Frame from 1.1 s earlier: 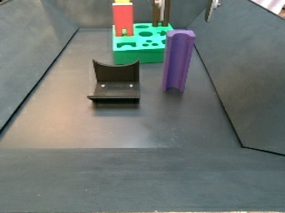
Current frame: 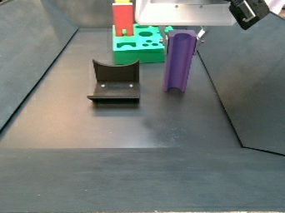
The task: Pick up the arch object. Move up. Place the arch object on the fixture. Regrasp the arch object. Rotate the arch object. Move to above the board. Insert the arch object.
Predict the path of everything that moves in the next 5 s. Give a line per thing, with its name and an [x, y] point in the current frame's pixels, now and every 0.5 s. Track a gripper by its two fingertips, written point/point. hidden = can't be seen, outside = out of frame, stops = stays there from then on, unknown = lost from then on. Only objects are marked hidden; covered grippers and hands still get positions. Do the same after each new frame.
purple arch block: [179, 60] [182, 41] [181, 25] [175, 14] [168, 4] hidden hidden [142, 0] [135, 13] [132, 19] [130, 19]
gripper: [171, 53]/[186, 53] [173, 34]/[190, 33] [176, 6]/[194, 5] outside outside outside outside outside [127, 6]/[140, 6] [124, 9]/[137, 9] [123, 9]/[135, 9]

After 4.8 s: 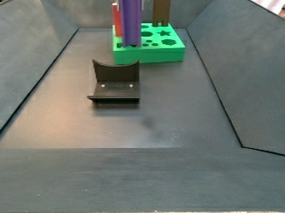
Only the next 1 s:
purple arch block: [131, 19] [129, 19] [125, 22]
gripper: [123, 9]/[136, 9] [122, 9]/[134, 9] [117, 10]/[130, 10]

